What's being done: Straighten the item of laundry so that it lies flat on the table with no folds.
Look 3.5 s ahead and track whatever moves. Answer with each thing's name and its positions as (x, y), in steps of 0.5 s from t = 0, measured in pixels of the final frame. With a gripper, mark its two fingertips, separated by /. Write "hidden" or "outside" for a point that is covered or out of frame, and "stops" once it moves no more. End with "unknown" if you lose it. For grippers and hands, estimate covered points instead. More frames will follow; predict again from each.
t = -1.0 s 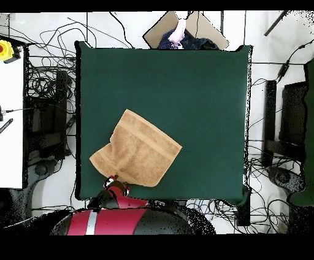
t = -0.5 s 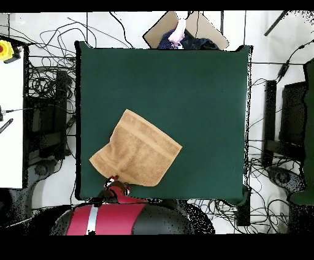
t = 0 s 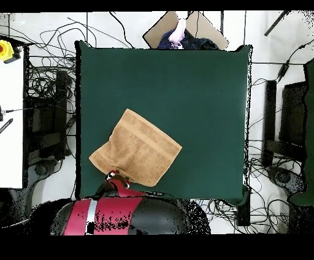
tan towel: (136, 150) (136, 150) (136, 150) (136, 150) (136, 150) (135, 150) (128, 156) (120, 164)
gripper: (118, 172)/(125, 177) (118, 172)/(125, 177) (118, 172)/(125, 177) (118, 172)/(125, 177) (118, 172)/(125, 177) (117, 172)/(123, 177) (106, 178)/(111, 184) (91, 193)/(95, 200)

